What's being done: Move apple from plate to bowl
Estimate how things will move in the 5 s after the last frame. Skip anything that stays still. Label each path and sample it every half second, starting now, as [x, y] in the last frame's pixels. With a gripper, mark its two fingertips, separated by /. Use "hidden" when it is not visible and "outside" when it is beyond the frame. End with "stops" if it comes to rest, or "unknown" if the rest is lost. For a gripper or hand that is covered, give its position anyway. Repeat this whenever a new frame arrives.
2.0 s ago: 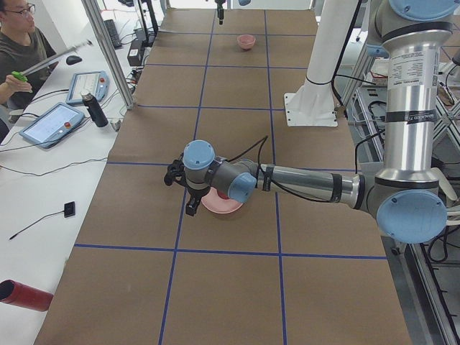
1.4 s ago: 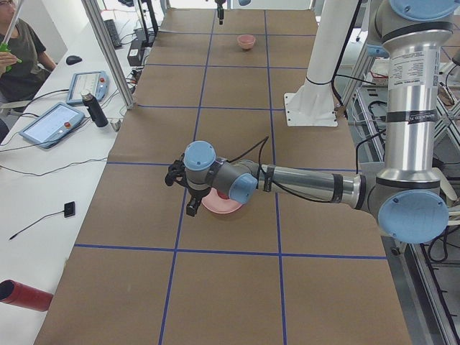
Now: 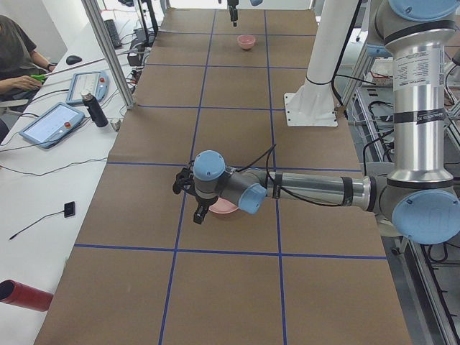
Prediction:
small pink bowl: [246, 42] [246, 42] [246, 42] [245, 42] [242, 42] [240, 42] [224, 51] [210, 68] [204, 80] [201, 91] [202, 97]
left gripper: [197, 223]/[200, 217] [197, 223]/[200, 217] [197, 223]/[200, 217] [197, 222]/[200, 217] [197, 221]/[199, 216] [196, 220]/[199, 215] [199, 219]/[202, 213] [207, 203]/[210, 196] [214, 197]/[217, 190] [220, 195]/[223, 188] [221, 195]/[224, 188]
right gripper: [235, 27]/[235, 25] [241, 32]/[241, 30] [245, 36]/[245, 34] [245, 38]/[245, 36] [242, 38]/[242, 36] [239, 38]/[239, 36] [223, 48]/[223, 45] [210, 63]/[210, 61] [204, 75]/[204, 73] [202, 86]/[202, 84] [202, 92]/[202, 90]

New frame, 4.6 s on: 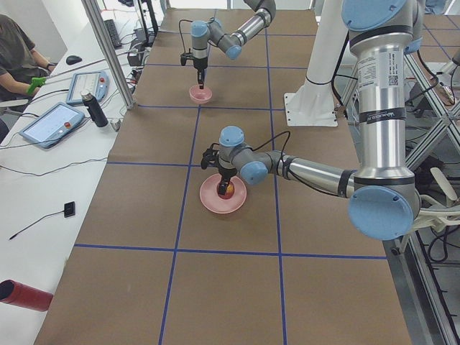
red-yellow apple: [226, 190] [225, 190] [225, 190] [223, 178] [217, 154] [213, 113] [207, 100] [206, 100] [207, 101] stops
small pink bowl: [201, 94] [202, 98] [204, 102] stops
left gripper: [221, 195]/[224, 188] [220, 196]/[224, 188] [219, 197]/[223, 189] [217, 185]/[221, 177] [213, 159]/[216, 152] [210, 117]/[211, 111] [205, 103]/[206, 97] [204, 102]/[205, 97] [204, 104]/[206, 99] [204, 105]/[205, 99] [207, 114]/[208, 109]
right gripper: [201, 89]/[201, 87] [203, 94]/[203, 91] [204, 98]/[204, 95] [203, 87]/[203, 84] [204, 67]/[205, 64] [206, 51]/[206, 48] [207, 46]/[207, 43] stops

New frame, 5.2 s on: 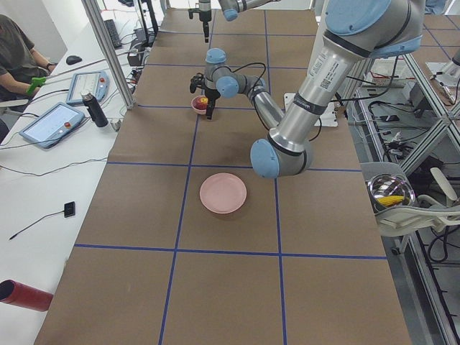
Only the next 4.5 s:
left gripper: [208, 119]/[210, 114] [201, 158]/[203, 152] [194, 195]/[197, 190] [192, 213]/[195, 207] [191, 225]/[194, 218] [189, 225]/[192, 218] [188, 228]/[191, 222] stops
right gripper: [206, 43]/[206, 40] [210, 29]/[210, 27] [214, 16]/[214, 14] stops

